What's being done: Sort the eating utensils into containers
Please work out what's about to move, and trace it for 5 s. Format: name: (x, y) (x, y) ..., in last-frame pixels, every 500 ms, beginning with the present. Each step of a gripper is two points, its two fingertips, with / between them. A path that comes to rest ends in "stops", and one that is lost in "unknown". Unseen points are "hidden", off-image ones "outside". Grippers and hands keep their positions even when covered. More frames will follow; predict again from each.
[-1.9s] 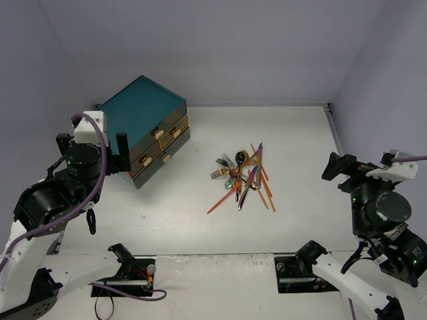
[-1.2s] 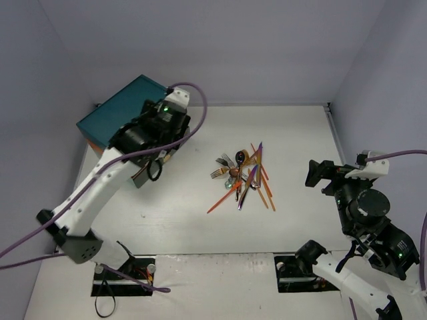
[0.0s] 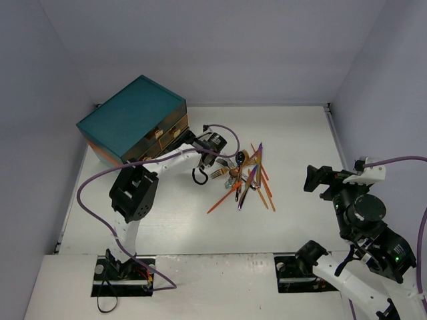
clear drawer with gold knob: (151, 151) (151, 151) (151, 151) (165, 159) (171, 163) (176, 166) stops
iridescent metal knife: (248, 187) (248, 187) (248, 187) (248, 187) (248, 187) (248, 187) (248, 187) (248, 187) (248, 187) (246, 186) (247, 174)
robot's left gripper: (169, 148)/(178, 156) (165, 156)/(173, 163) (165, 158)/(173, 164) (179, 167)/(186, 172) (191, 175)/(200, 182) (201, 167)/(216, 177) (200, 145)/(220, 154) (154, 151)/(176, 155) (143, 163)/(165, 168) (143, 168)/(165, 173) (144, 170)/(166, 175)
robot's right gripper: (308, 165)/(341, 169) (310, 167)/(342, 171) (310, 167)/(342, 172) (314, 169)/(346, 174) (314, 169)/(346, 175) (310, 170)/(342, 174) (280, 164)/(311, 166) (252, 174)/(268, 176) (241, 192)/(251, 194) (241, 188)/(245, 190) (248, 183)/(251, 184)

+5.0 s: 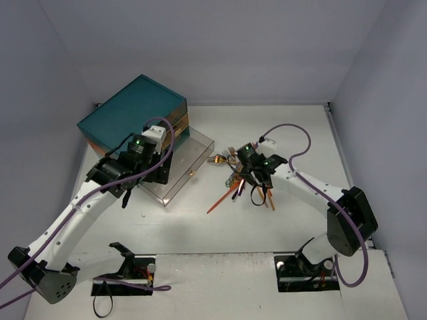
iridescent metal knife: (248, 173) (200, 156) (182, 163) (183, 167) stops
iridescent metal knife: (257, 165) (257, 165) (257, 165) (257, 165) (257, 165) (257, 165) (257, 165) (261, 166) (266, 167) stops
orange chopstick: (268, 191) hidden hidden (268, 191) (268, 191) (268, 191) (266, 191) (265, 193) (274, 195) stops
red-orange chopstick: (264, 178) hidden hidden (264, 178) (264, 178) (264, 178) (264, 178) (266, 179) (274, 181) stops
red-orange chopstick: (260, 162) (260, 162) (260, 162) (260, 162) (260, 162) (260, 162) (261, 162) (267, 162) (274, 163) stops
robot's left gripper: (143, 169)/(166, 174) (132, 159)/(156, 162) (121, 163)/(146, 165) (121, 166)/(146, 169) (124, 166)/(149, 168) (122, 168)/(147, 169) (123, 172)/(147, 174) (124, 175)/(148, 178) stops
robot's right gripper: (245, 175)/(248, 177) (196, 150)/(199, 151) (172, 159)/(184, 163) (227, 148)/(238, 150) (259, 162)/(265, 163) (257, 171)/(263, 171) (255, 171)/(262, 172) (262, 172)/(265, 172) (267, 172)/(272, 172) stops

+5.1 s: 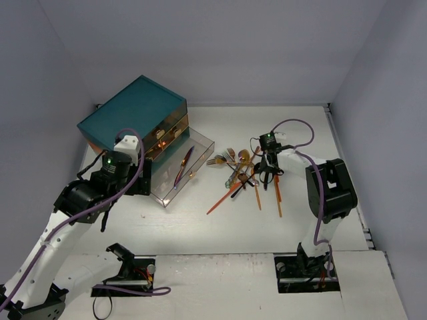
iridescent metal knife: (268, 168) (269, 164) (215, 150) (188, 160) (181, 169) stops
red-orange plastic knife: (224, 197) (224, 197) (224, 197) (224, 197) (224, 197) (224, 197) (224, 197) (224, 197) (218, 189) (198, 163) (175, 160)
robot's left gripper: (125, 178)/(149, 181) (126, 178)/(150, 181) (123, 174)/(148, 176) (118, 174)/(144, 176) (123, 178)/(147, 182) (182, 184)/(200, 196) (214, 203)/(225, 211) (216, 200)/(224, 206) (215, 199)/(217, 200) (196, 164)/(198, 165) (171, 156)/(178, 160)
robot's right gripper: (266, 170)/(270, 171) (269, 168)/(272, 169) (226, 143)/(229, 144) (172, 158)/(177, 160) (190, 152)/(204, 155) (267, 150)/(280, 156) (288, 159)/(302, 164) (284, 171)/(298, 175) (277, 177)/(292, 179) (273, 178)/(287, 181) (267, 185)/(281, 187)

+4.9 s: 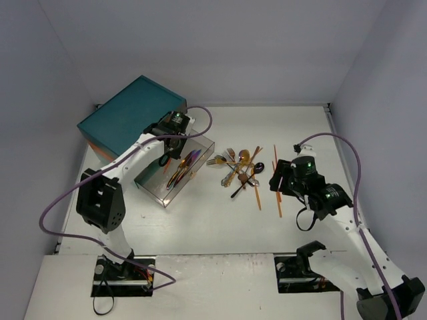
clear drawer with gold knob: (177, 167) (177, 167) (177, 167) (177, 167) (177, 167) (177, 167) (177, 167) (177, 167) (177, 167) (177, 167) (159, 155)
light orange plastic knife: (256, 188) (256, 188) (256, 187) (262, 189) (268, 186) (261, 165) (191, 149) (173, 170) (173, 170) (173, 170) hidden
robot's left gripper: (171, 154)/(175, 156) (166, 146)/(183, 153) (154, 142)/(174, 146) (154, 145)/(173, 150) (156, 146)/(176, 151) (155, 145)/(175, 150) (139, 142)/(161, 147) (141, 147)/(162, 152) (198, 162)/(214, 170) (196, 175)/(212, 181) (171, 164)/(187, 170)
robot's right gripper: (270, 182)/(285, 185) (259, 193)/(270, 194) (253, 196)/(260, 196) (261, 195)/(263, 195) (267, 187)/(269, 188) (261, 170)/(263, 171) (191, 152)/(193, 152) (173, 152)/(189, 156) (265, 139)/(287, 147) (283, 158)/(306, 167) (284, 159)/(307, 168)

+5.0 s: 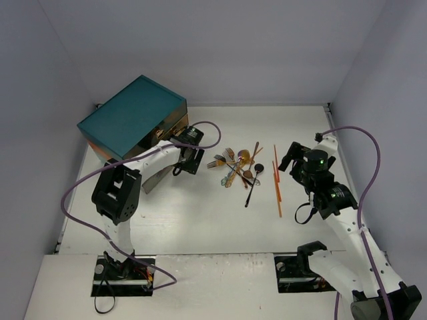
clear drawer with gold knob: (159, 155) (151, 151) stops
clear drawer with gold knob: (142, 127) (142, 127) (142, 127) (142, 127) (142, 127) (145, 129) (163, 140) (167, 142) (170, 145) stops
robot's left gripper: (173, 165)/(189, 171) (160, 161)/(176, 167) (164, 126)/(184, 133) (160, 130)/(178, 138) (157, 133)/(175, 141) (164, 137)/(181, 144) (183, 148)/(200, 157) (189, 146)/(210, 156) (184, 131)/(206, 141) (141, 124)/(168, 130) (115, 142)/(143, 141)
robot's right gripper: (284, 159)/(307, 167) (282, 161)/(305, 169) (282, 163)/(305, 171) (281, 164)/(303, 171) (280, 164)/(303, 172) (280, 165)/(303, 173) (279, 166)/(302, 174) (278, 167)/(300, 174) (273, 168)/(294, 175) (265, 170)/(286, 175) (261, 168)/(277, 173)

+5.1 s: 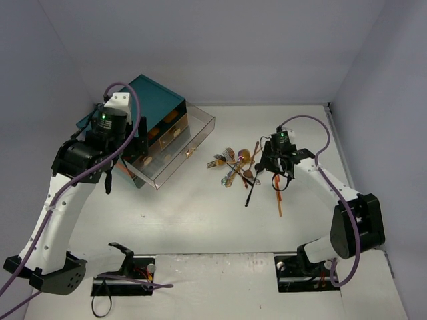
black spoon: (254, 184) (254, 184) (254, 183) (241, 158) (193, 119) (171, 145) stops
robot's left gripper: (116, 144)/(144, 144) (115, 161)/(142, 162) (115, 170)/(142, 171) (119, 173)/(145, 175) (116, 172)/(143, 174) (113, 174)/(140, 176) (113, 176)/(140, 178) (116, 174)/(143, 177) (118, 177)/(144, 180) stops
robot's right gripper: (261, 167)/(271, 169) (256, 172)/(263, 173) (254, 174)/(259, 176) (249, 162)/(251, 163) (189, 101)/(191, 102) (168, 119)/(180, 125) (230, 115)/(246, 121) (250, 162)/(260, 165) (249, 168)/(258, 170) (254, 164)/(256, 164) (261, 160)/(262, 161)

